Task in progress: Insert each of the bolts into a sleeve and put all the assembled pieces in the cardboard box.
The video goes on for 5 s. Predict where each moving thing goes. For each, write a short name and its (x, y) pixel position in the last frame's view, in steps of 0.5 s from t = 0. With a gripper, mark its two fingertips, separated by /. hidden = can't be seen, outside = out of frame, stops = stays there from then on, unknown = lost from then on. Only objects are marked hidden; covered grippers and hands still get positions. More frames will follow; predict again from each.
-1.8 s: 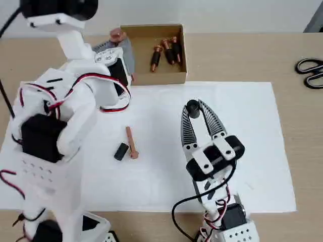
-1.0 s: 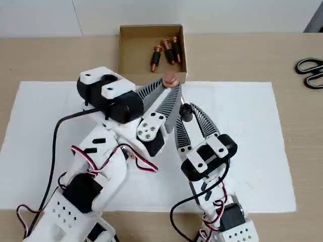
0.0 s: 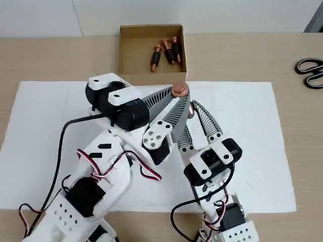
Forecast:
copper bolt: (185, 100) (187, 97) (187, 103) (188, 111) (196, 104) (209, 90) hidden hidden hidden (144, 59) (129, 62)
black sleeve: (189, 110) (189, 110) (189, 110) (189, 113) (197, 105) (210, 93) hidden hidden hidden (144, 60) (129, 63)
left gripper: (174, 87)/(189, 93) (176, 84)/(191, 90) (178, 90)/(192, 98) (175, 98)/(205, 120) (110, 75)/(134, 86) (69, 93)/(74, 93) (53, 101)/(57, 100) (49, 103)/(53, 102) (40, 104)/(44, 103) stops
right gripper: (180, 107)/(193, 100) (180, 107)/(193, 100) (180, 107)/(194, 101) (180, 107)/(194, 101) (187, 100)/(202, 93) (187, 69)/(201, 64) (160, 46)/(171, 41) (151, 53)/(162, 48) (149, 53)/(164, 45) (149, 50)/(173, 34) (147, 55)/(171, 46)

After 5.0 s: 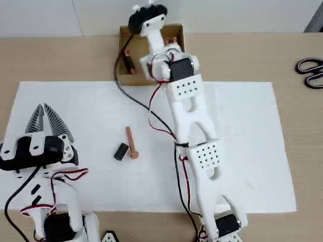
left gripper: (40, 104)/(44, 103) (33, 113)/(38, 112) (25, 116)/(29, 115) (16, 119)/(21, 118) (16, 119)/(21, 118) (0, 149)/(0, 147) (0, 157)/(0, 155) (0, 166)/(0, 164) (0, 164)/(0, 163) (0, 161)/(0, 158) (2, 146)/(5, 144)
right gripper: (147, 55)/(171, 46) (134, 64)/(153, 62) (134, 66)/(150, 62) (133, 68)/(147, 62) (132, 96)/(151, 86) (110, 126)/(127, 118) (112, 139)/(128, 131) (114, 152)/(129, 143) (112, 147)/(126, 140) (110, 138)/(121, 134) (134, 115)/(145, 112)

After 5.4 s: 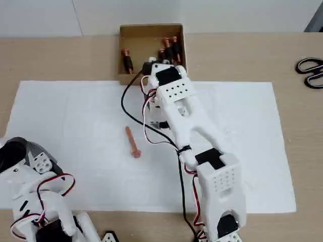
left gripper: (12, 139)/(18, 138) (12, 139)/(18, 138) (12, 139)/(18, 138) (12, 139)/(18, 138) (12, 139)/(18, 138) (12, 139)/(18, 138) (12, 139)/(18, 138) (22, 136)/(27, 135) (41, 131)/(47, 129) (73, 117)/(79, 116) (96, 108)/(101, 111)
right gripper: (162, 116)/(173, 113) (168, 122)/(179, 118) (168, 122)/(179, 118) (168, 122)/(179, 119) (165, 122)/(176, 119) (163, 122)/(174, 119) (163, 122)/(174, 119) (162, 115)/(173, 111) (164, 91)/(176, 87) (175, 83)/(189, 78) (193, 101)/(207, 95)

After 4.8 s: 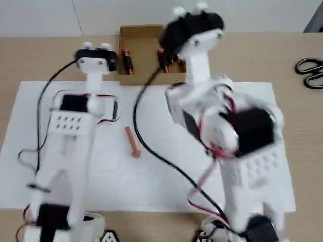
left gripper: (92, 108)/(98, 108) (102, 108)/(105, 114) (112, 109)/(112, 121) (121, 115)/(118, 133) (127, 126)/(121, 145) (135, 136)/(126, 154) (135, 137)/(128, 152) (136, 134)/(129, 147) (135, 130)/(129, 141) (135, 133)/(129, 143) (136, 137)/(129, 146)
right gripper: (184, 93)/(199, 87) (205, 112)/(219, 107) (227, 130)/(239, 127) (232, 132)/(244, 129) (233, 132)/(245, 129) (233, 132)/(245, 129) (233, 132)/(245, 129) (232, 133)/(244, 130) stops

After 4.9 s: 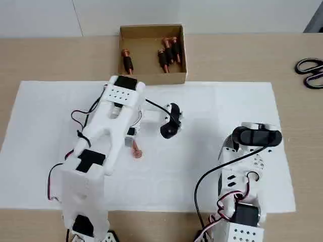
copper bolt: (133, 143) (134, 143) (133, 148) hidden hidden (121, 103) (111, 81) (91, 93) (116, 75) (161, 91) (165, 98)
black sleeve: hidden hidden hidden hidden hidden hidden (189, 126) (187, 119) (185, 115) (174, 118) (175, 119)
left gripper: (135, 136)/(129, 146) (137, 141)/(132, 147) (141, 146)/(139, 153) (141, 134)/(140, 142) (130, 112)/(133, 119) (118, 95)/(127, 98) (103, 67)/(115, 66) (79, 78)/(95, 76) (101, 67)/(118, 64) (148, 78)/(165, 79) (153, 85)/(169, 87)
right gripper: (231, 135)/(243, 132) (231, 135)/(243, 132) (231, 135)/(243, 132) (231, 135)/(243, 132) (231, 135)/(243, 132) (210, 135)/(223, 131) (181, 123)/(194, 118) (179, 115)/(191, 108) (178, 110)/(190, 105) (166, 114)/(178, 107) (166, 115)/(178, 108)

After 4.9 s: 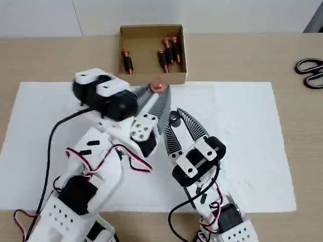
copper bolt: (164, 97) (169, 102) (172, 106) (174, 104) (174, 106) (173, 111) (181, 116) (192, 120) hidden hidden hidden
black sleeve: (175, 119) (175, 119) (175, 118) hidden hidden hidden (185, 120) (193, 121) hidden hidden hidden
left gripper: (152, 84)/(168, 85) (159, 90)/(175, 92) (166, 93)/(181, 97) (169, 91)/(184, 96) (170, 92)/(184, 97) (165, 93)/(181, 101) (155, 80)/(182, 95) (109, 88)/(121, 93) (76, 96)/(80, 96) (66, 98)/(70, 98) (66, 98)/(69, 98)
right gripper: (166, 115)/(178, 108) (166, 115)/(178, 108) (167, 115)/(179, 108) (167, 115)/(179, 108) (166, 116)/(179, 109) (165, 118)/(178, 111) (172, 114)/(186, 107) (183, 114)/(197, 107) (202, 83)/(215, 78) (192, 55)/(205, 50) (163, 33)/(174, 29)

